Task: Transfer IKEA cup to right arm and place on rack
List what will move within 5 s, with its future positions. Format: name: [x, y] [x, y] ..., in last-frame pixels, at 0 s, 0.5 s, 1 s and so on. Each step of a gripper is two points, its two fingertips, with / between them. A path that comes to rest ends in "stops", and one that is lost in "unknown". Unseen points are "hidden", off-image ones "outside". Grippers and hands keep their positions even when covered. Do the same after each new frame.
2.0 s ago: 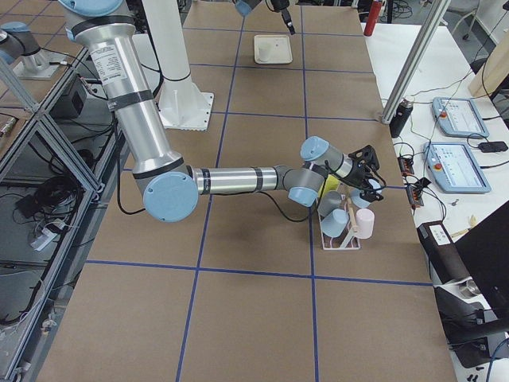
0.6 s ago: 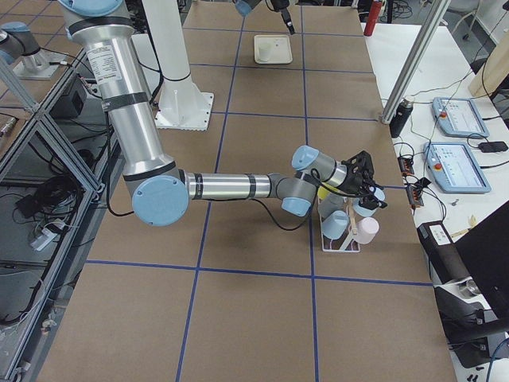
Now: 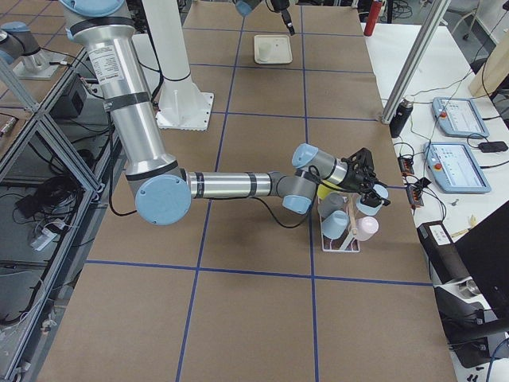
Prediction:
light blue cup: [372, 200] [369, 198] [366, 201] [363, 207] stops
robot's left gripper: [294, 34]/[293, 32] [294, 35]/[293, 33] [293, 35]/[292, 33] [293, 35]/[292, 33] [293, 35]/[292, 32] [290, 31]/[288, 29] [289, 24]/[286, 27] [284, 27]/[279, 33] [282, 31]/[277, 38] [278, 36]/[272, 43] [274, 37]/[268, 44]
robot's right gripper: [386, 189]/[389, 203] [384, 186]/[387, 201] [380, 187]/[382, 201] [379, 187]/[382, 202] [375, 182]/[380, 202] [380, 172]/[386, 194] [375, 153]/[381, 177] [357, 126]/[362, 149] [347, 108]/[349, 133] stops

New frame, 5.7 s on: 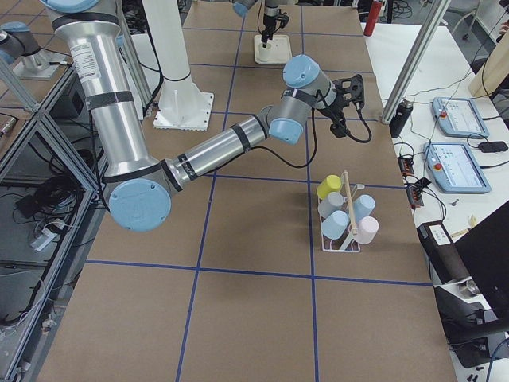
cream white cup: [264, 52] [264, 52] [265, 50] [269, 45] [287, 41] [305, 37] [310, 40] [312, 44] [308, 44] [301, 44] [295, 45]
robot's left gripper: [270, 40]/[264, 47] [268, 43]/[264, 47] [265, 47]/[265, 47] [270, 37]/[270, 37] [291, 25]/[291, 25] [304, 30]/[304, 30] [307, 41]/[307, 41] [308, 46]/[308, 46] [303, 48]/[304, 48] [296, 53]/[296, 53] [293, 54]/[293, 53]
robot's right gripper: [347, 107]/[348, 132] [347, 107]/[348, 132] [347, 108]/[348, 133] [347, 107]/[348, 132] [346, 106]/[347, 131] [344, 99]/[343, 124] [336, 84]/[333, 109] [326, 71]/[321, 95] [317, 59]/[312, 82] [312, 51]/[308, 74] [312, 50]/[308, 72]

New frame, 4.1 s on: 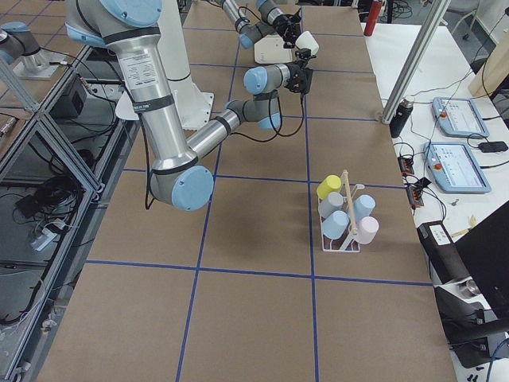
cream white cup: [307, 44] [300, 44] [294, 44] [293, 44] [297, 48] [300, 52] [301, 56] [300, 57] [299, 59] stops
robot's left gripper: [302, 49]/[303, 48] [295, 54]/[295, 54] [292, 53]/[292, 52] [290, 53]/[290, 52] [292, 55]/[292, 55] [294, 58]/[294, 57] [294, 61]/[294, 60] [292, 63]/[292, 62] stops
robot's right gripper: [315, 57]/[310, 80] [312, 51]/[308, 74] [312, 49]/[307, 71] [312, 47]/[307, 69] [309, 48]/[304, 70] stops

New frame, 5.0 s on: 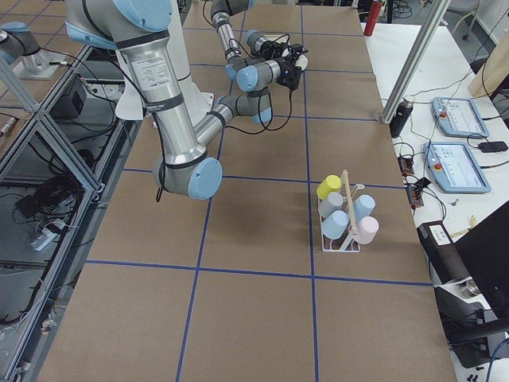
cream white cup: [298, 61] [298, 61] [298, 61] [300, 62] [313, 70] [325, 78] [338, 92] [349, 116] [361, 141] [370, 162] [368, 169]
robot's left gripper: [290, 66]/[290, 65] [290, 66]/[290, 65] [289, 66]/[289, 65] [286, 71]/[291, 59] [284, 74]/[292, 53] [285, 74]/[293, 53] [288, 73]/[295, 53] [292, 75]/[293, 59] [293, 61]/[293, 50] [291, 50]/[290, 43] [291, 49]/[290, 42]
robot's right gripper: [307, 50]/[302, 69] [307, 51]/[303, 69] [307, 51]/[303, 68] [307, 53]/[304, 67] [311, 52]/[307, 66] [326, 58]/[322, 73] [349, 83]/[345, 100] [366, 109]/[364, 126] [379, 131]/[380, 145] [383, 151]/[385, 164] [384, 163]/[386, 176]

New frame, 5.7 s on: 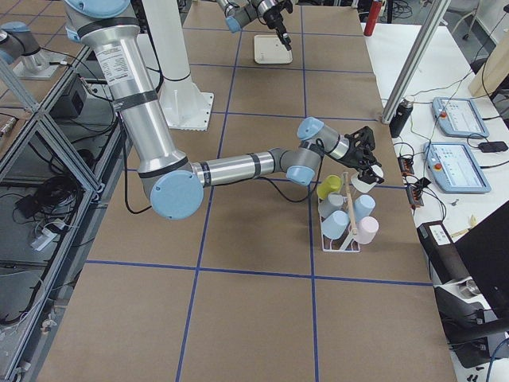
cream white cup: [367, 179] [365, 183] [364, 183] [365, 183] [366, 182] [365, 182] [363, 182] [358, 189] stops
robot's left gripper: [290, 49]/[289, 42] [290, 49]/[289, 43] [290, 49]/[289, 43] [290, 49]/[289, 43] [289, 50]/[288, 44] [289, 50]/[288, 44] [288, 50]/[288, 44] [288, 50]/[288, 44] [288, 50]/[287, 45] [287, 48]/[286, 42] [292, 34]/[290, 30]
robot's right gripper: [381, 168]/[383, 181] [378, 172]/[380, 185] [376, 173]/[378, 186] [378, 173]/[380, 185] [379, 172]/[381, 185] [378, 171]/[379, 183] [375, 172]/[376, 185] [373, 172]/[374, 185] [371, 167]/[373, 186] [373, 162]/[376, 182] [383, 155]/[388, 177]

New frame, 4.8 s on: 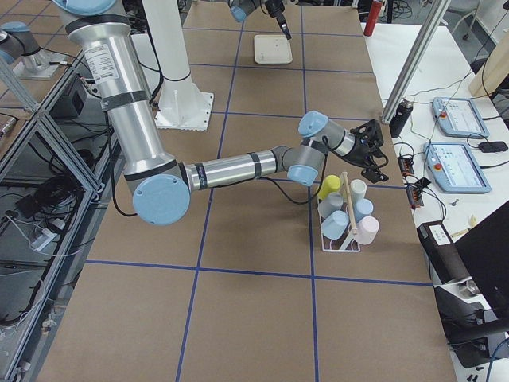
robot's left gripper: [289, 40]/[287, 35] [297, 24]/[293, 23] [299, 10]/[293, 15] [301, 0]/[293, 8] outside/[294, 5] outside/[294, 8] outside/[292, 4] outside outside stops
robot's right gripper: [381, 159]/[385, 180] [376, 152]/[382, 176] [354, 168]/[363, 193] [322, 199]/[332, 225] [301, 218]/[308, 245] [288, 232]/[292, 260] [287, 232]/[290, 260] stops

